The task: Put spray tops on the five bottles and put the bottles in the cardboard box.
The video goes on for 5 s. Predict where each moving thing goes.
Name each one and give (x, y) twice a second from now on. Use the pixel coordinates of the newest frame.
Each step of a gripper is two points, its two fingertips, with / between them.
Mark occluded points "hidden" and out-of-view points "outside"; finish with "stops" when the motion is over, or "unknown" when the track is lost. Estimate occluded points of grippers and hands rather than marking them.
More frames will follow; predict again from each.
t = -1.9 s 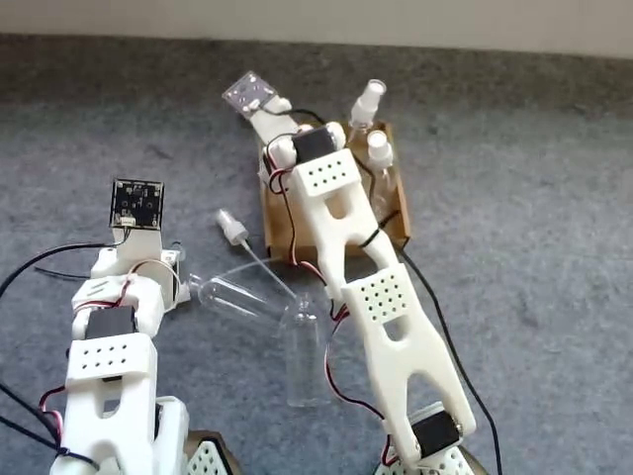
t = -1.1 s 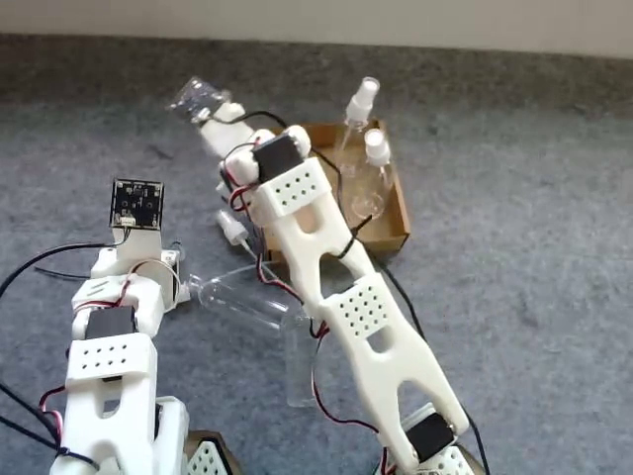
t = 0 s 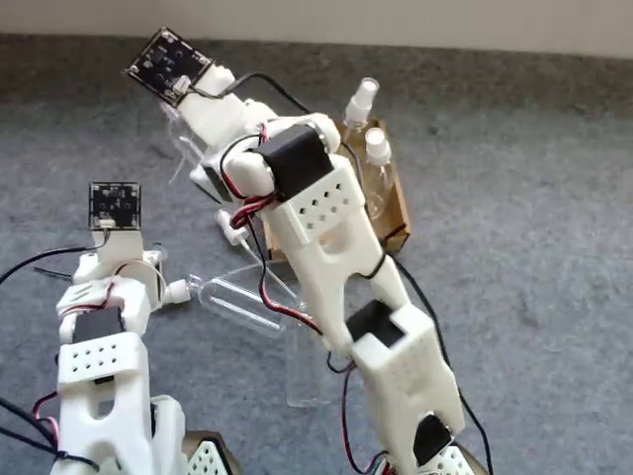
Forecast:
clear plastic bottle: (212, 161) (328, 224) (460, 289) (456, 311) (453, 325) stops
left gripper: (115, 253)/(158, 247) (87, 213)/(129, 208) (129, 134)/(170, 134) (159, 140)/(190, 141) (157, 143)/(179, 144) (103, 141)/(121, 141) (116, 221)/(132, 225) (143, 287)/(158, 294) (150, 269)/(165, 276) (148, 259)/(163, 267) (143, 252)/(158, 259)
right gripper: (200, 186)/(231, 156) (313, 237)/(348, 214) (439, 295)/(481, 289) (435, 315)/(476, 309) (433, 327)/(473, 321) stops

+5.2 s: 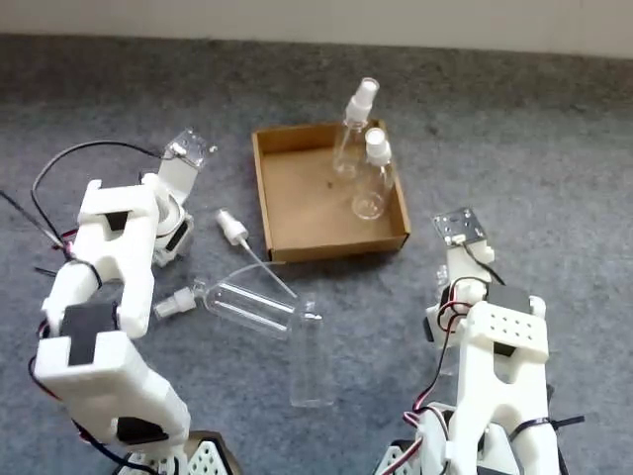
clear plastic bottle: (453, 325) (433, 317) (368, 210) (327, 234) (327, 236) (327, 238) (326, 239) (326, 239) (339, 238) (400, 229) (441, 245)
white spray top with tube: hidden (125, 255) (141, 163) (237, 97) (282, 81) (326, 64) (356, 59) (358, 73) (338, 69) (267, 86) (237, 141)
left gripper: (140, 249)/(155, 256) (131, 224)/(146, 230) (131, 119)/(156, 121) (228, 42)/(273, 49) (276, 26)/(320, 34) (324, 10)/(367, 18) (358, 5)/(399, 17) (359, 24)/(401, 38) (341, 18)/(384, 31) (266, 34)/(309, 41) (234, 83)/(272, 89)
right gripper: (433, 327)/(473, 321) (412, 321)/(453, 313) (336, 228)/(388, 206) (303, 246)/(352, 220) (302, 249)/(350, 222) (301, 252)/(348, 223) (301, 253)/(347, 225) (301, 253)/(347, 224) (314, 252)/(361, 225) (380, 253)/(428, 230) (422, 264)/(467, 251)

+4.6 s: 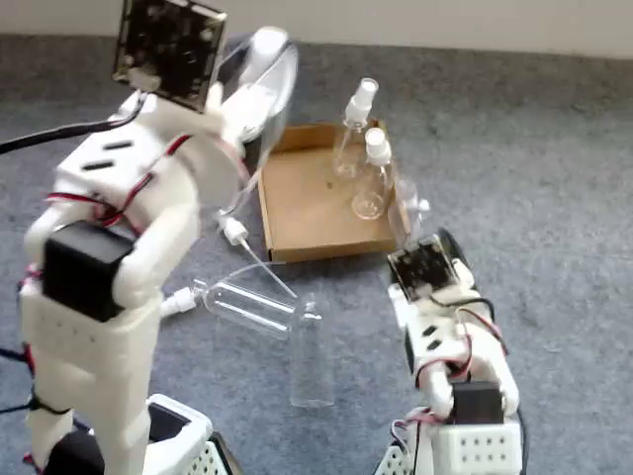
clear plastic bottle: (412, 228) (449, 249) (485, 270) (521, 292) hidden hidden hidden hidden hidden hidden (380, 220)
white spray top with tube: (253, 89) (233, 153) (212, 218) (192, 282) (192, 282) (192, 282) (192, 282) (192, 284) (192, 285) (192, 244) (193, 176)
left gripper: (251, 37)/(294, 44) (230, 94)/(267, 100) (209, 152)/(240, 156) (188, 210)/(213, 213) (188, 210)/(213, 213) (188, 210)/(213, 213) (188, 210)/(213, 213) (188, 212)/(213, 215) (188, 213)/(213, 216) (186, 175)/(214, 178) (183, 111)/(215, 115)
right gripper: (393, 253)/(441, 231) (429, 267)/(473, 256) (465, 281)/(505, 281) (501, 295)/(537, 307) (497, 289)/(533, 301) (493, 284)/(529, 295) (490, 279)/(525, 291) (490, 279)/(525, 291) (490, 278)/(526, 290) (447, 257)/(488, 260) (376, 222)/(424, 211)

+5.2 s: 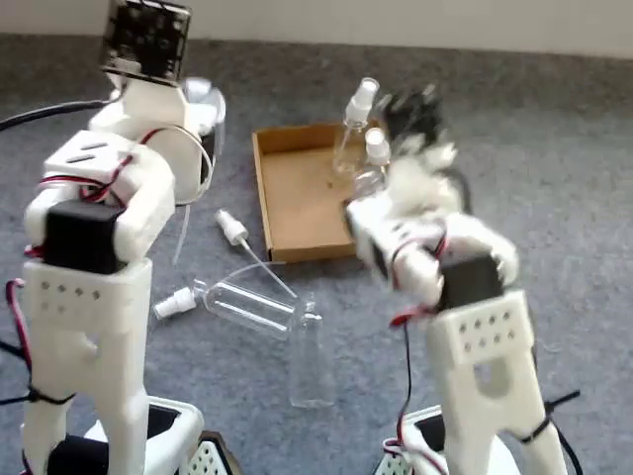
clear plastic bottle: (380, 220) (314, 263) (305, 249) (311, 251) (317, 253) stops
white spray top with tube: (193, 148) (226, 95) (246, 73) (285, 90) (325, 106) (331, 136) (316, 174) (317, 191) (317, 208) (317, 222) (317, 225)
left gripper: (182, 86)/(216, 90) (219, 32)/(258, 39) (238, 15)/(279, 22) (280, 32)/(321, 41) (322, 49)/(364, 61) (327, 85)/(366, 97) (308, 133)/(341, 144) (301, 144)/(337, 158) (294, 155)/(332, 172) (284, 162)/(324, 181) (257, 152)/(303, 170)
right gripper: (348, 208)/(398, 192) (286, 251)/(327, 230) (274, 234)/(312, 208) (279, 235)/(321, 209) (285, 237)/(330, 210) stops

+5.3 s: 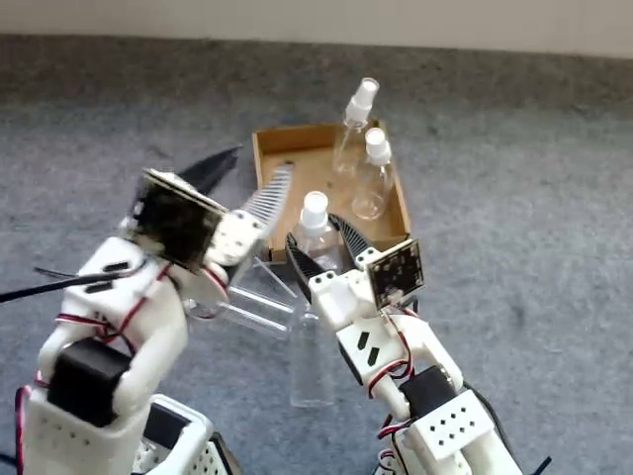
clear plastic bottle: (319, 256) (310, 210) (299, 167) (290, 139) (288, 147) (287, 147) (288, 147) (285, 149) (281, 149) (281, 148) (282, 153)
white spray top with tube: (316, 227) (304, 178) (296, 133) (290, 104) (288, 116) (287, 117) (289, 116) (284, 117) stops
left gripper: (241, 146)/(290, 163) (160, 217)/(202, 222) (146, 235)/(188, 237) stops
right gripper: (289, 235)/(330, 214) (272, 182)/(318, 162) (266, 140)/(309, 127) (264, 113)/(302, 108) (264, 124)/(301, 119) (264, 126)/(302, 117) (266, 124)/(306, 114) (263, 126)/(303, 114) (257, 127)/(298, 112) (256, 119)/(302, 103) (247, 78)/(304, 64)

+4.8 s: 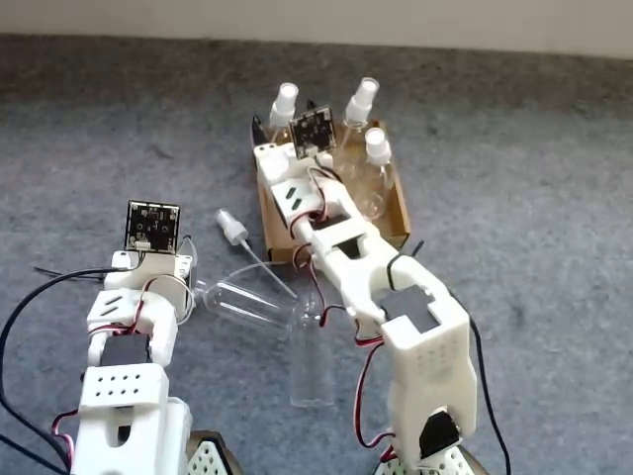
clear plastic bottle: (312, 353) (312, 353) (312, 353) (312, 353) (321, 351) (372, 333) (462, 301) hidden hidden hidden hidden
left gripper: (146, 236)/(188, 237) (146, 236)/(188, 237) (146, 236)/(188, 237) (146, 236)/(188, 237) (146, 236)/(188, 238) (146, 238)/(188, 240) (148, 237)/(190, 238) (157, 227)/(199, 224) (166, 217)/(209, 211) (186, 226)/(222, 215) (201, 235)/(226, 223)
right gripper: (255, 116)/(310, 101) (235, 22)/(295, 8) (240, 180)/(290, 155) (267, 305)/(314, 277) (298, 361)/(337, 340) (349, 344)/(388, 329) (443, 301)/(482, 294) (461, 282)/(499, 282) (479, 263)/(516, 270) (485, 253)/(521, 263) (484, 251)/(519, 261)

